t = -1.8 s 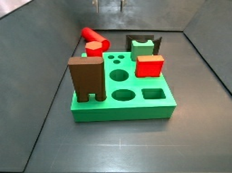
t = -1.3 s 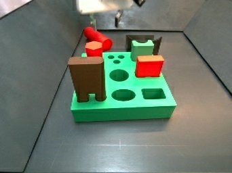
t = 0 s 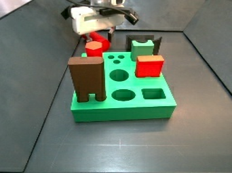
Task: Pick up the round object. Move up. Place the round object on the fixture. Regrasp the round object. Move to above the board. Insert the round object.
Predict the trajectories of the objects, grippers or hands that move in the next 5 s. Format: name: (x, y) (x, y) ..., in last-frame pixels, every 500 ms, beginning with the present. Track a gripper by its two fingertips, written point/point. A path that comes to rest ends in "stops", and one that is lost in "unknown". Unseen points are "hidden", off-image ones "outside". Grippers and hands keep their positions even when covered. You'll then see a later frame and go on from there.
red cylinder: (96, 39) (97, 39) (96, 39) (97, 39) (97, 30) (96, 20) (96, 10) (96, 0) (110, 0) (125, 1) (136, 2)
gripper: (110, 43)/(93, 49) (107, 47)/(97, 50) (105, 47)/(98, 49) (106, 47)/(99, 49) (106, 40)/(99, 42) (106, 29)/(98, 31) (106, 16)/(97, 18) (105, 2)/(96, 4) (117, 5)/(107, 6) (132, 8)/(121, 9) (145, 10)/(134, 10)

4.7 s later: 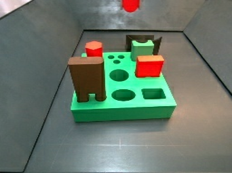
red cylinder: (131, 1) (139, 2) (147, 2) (146, 5) (145, 9) (145, 19) (145, 31) (145, 34) stops
gripper: (138, 9)/(127, 10) (151, 9)/(139, 9) (156, 8)/(144, 9) (156, 8)/(144, 8) (156, 7)/(144, 7) (153, 23)/(142, 23) (156, 38)/(136, 38) (162, 24)/(136, 24) (166, 6)/(138, 5) outside outside

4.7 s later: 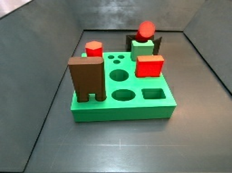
red cylinder: (145, 34) (145, 34) (145, 34) (145, 34) (145, 34) (145, 34) (145, 34) (145, 34) (144, 33) (151, 24) (158, 9)
gripper: outside outside outside outside outside outside outside (160, 19)/(135, 19) (153, 34)/(140, 35) (159, 23)/(148, 23) (167, 3)/(155, 4)

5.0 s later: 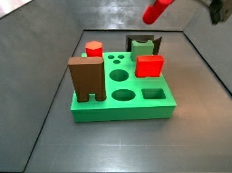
red cylinder: (158, 9) (159, 0) (141, 0) (121, 0) (113, 0) (111, 6) (111, 22) (111, 37) (113, 46) (118, 47) (118, 46)
gripper: (167, 3)/(155, 4) outside outside outside outside outside (124, 4)/(104, 2) (120, 29)/(102, 28) (122, 34)/(105, 33) (130, 35)/(113, 34) (130, 35)/(113, 34)

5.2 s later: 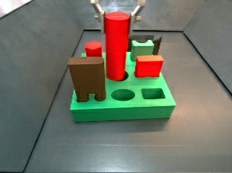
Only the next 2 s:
red cylinder: (117, 46) (119, 46) (122, 46) (118, 53) (112, 61)
green board with holes: (122, 85) (122, 85) (122, 85) (119, 85) (115, 85)
gripper: (126, 34)/(109, 33) (124, 34)/(108, 33) (133, 35)/(116, 34) (122, 42)/(106, 42) (121, 53)/(105, 53)

